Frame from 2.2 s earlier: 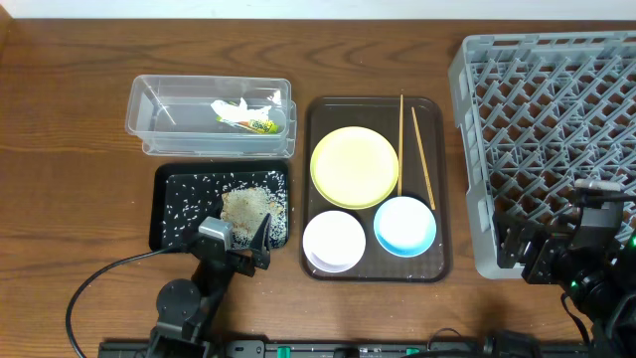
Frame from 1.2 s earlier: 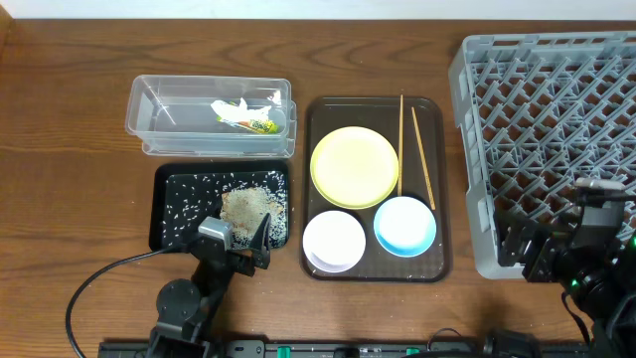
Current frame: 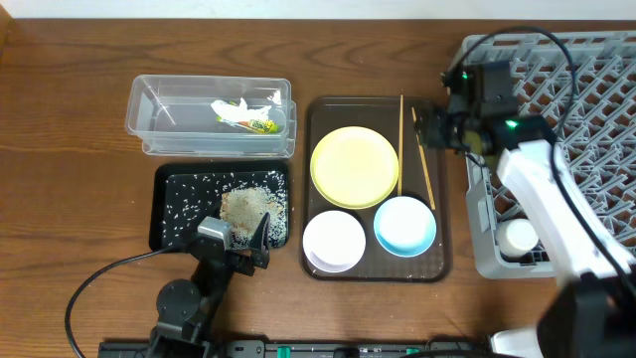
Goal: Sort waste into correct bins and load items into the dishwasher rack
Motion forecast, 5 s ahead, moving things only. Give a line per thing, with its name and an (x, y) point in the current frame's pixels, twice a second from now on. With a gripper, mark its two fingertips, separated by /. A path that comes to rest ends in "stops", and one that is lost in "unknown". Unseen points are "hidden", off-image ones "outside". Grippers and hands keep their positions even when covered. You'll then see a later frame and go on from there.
wooden chopstick: (400, 144) (402, 144) (422, 125) (461, 116) (496, 138) (489, 167) stops
wooden chopstick: (423, 158) (423, 158) (423, 158) (423, 158) (423, 158) (423, 158) (423, 158) (421, 160) (441, 126) (458, 127) (472, 138)
robot's right gripper: (417, 124)/(441, 126) (397, 137)/(412, 137) (413, 147)/(413, 147) (492, 98)/(492, 98) (486, 127)/(511, 124) (419, 125)/(448, 118) (411, 155)/(427, 152) (420, 164)/(423, 163) (437, 143)/(437, 143) (504, 112)/(504, 112) (465, 136)/(492, 135)

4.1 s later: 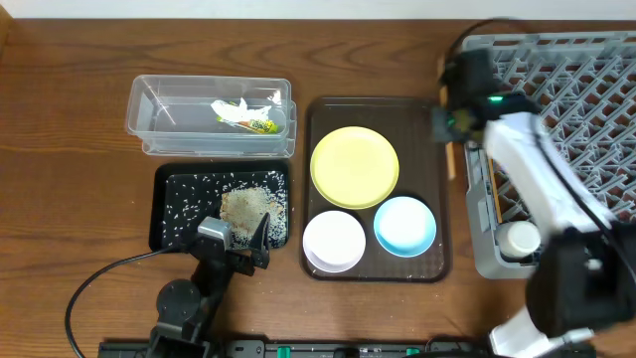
wooden chopstick: (446, 117) (461, 129) (475, 141) (487, 150) stops
light blue bowl: (404, 227) (404, 227) (404, 227) (404, 227) (414, 230) (416, 231) (413, 234) (462, 184) (530, 143) (582, 142) (550, 159)
robot's right gripper: (451, 124)/(451, 124) (499, 121)/(501, 121) (454, 139)/(481, 137) (415, 214)/(433, 212) (418, 239)/(432, 239) (434, 224)/(452, 224) (442, 237)/(446, 237) (456, 215)/(456, 215) (591, 160)/(591, 160) (603, 160)/(603, 160) (560, 160)/(560, 160)

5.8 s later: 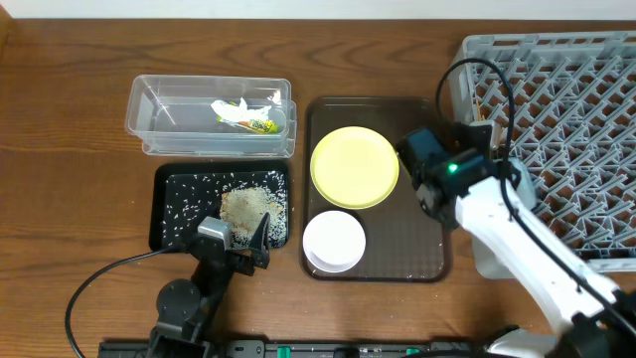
pale pink bowl: (334, 242) (334, 242) (339, 245) (394, 214) (514, 121) (556, 108) (534, 115) (505, 121) (501, 138) stops
robot's right gripper: (494, 176)/(517, 176) (388, 197)/(415, 193) (358, 246)/(369, 243) (404, 220)/(404, 220) (549, 124)/(549, 124) (589, 127)/(589, 127) (543, 124)/(543, 124) (508, 144)/(508, 144) (472, 150)/(501, 150) (381, 185)/(409, 184) (395, 188)/(402, 190)

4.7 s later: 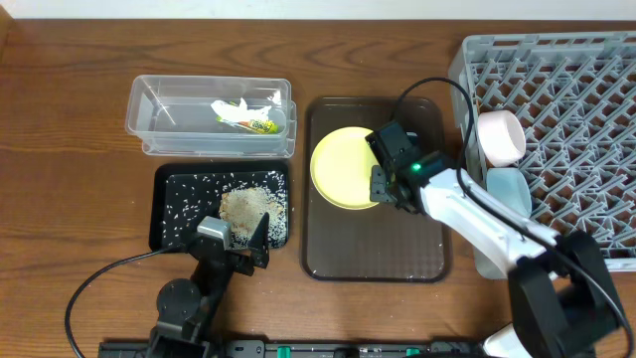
yellow plate: (355, 167) (356, 179) (469, 104) (608, 104) (581, 124) (566, 141) (563, 146) stops
robot's right gripper: (380, 185)/(404, 187) (399, 187)/(399, 187) (515, 124)/(515, 124) outside (618, 130)/(618, 130) (569, 126)/(609, 127) (432, 158)/(494, 143) (404, 213)/(458, 183) (432, 203)/(492, 178) (442, 226)/(496, 209) (429, 218)/(480, 201)

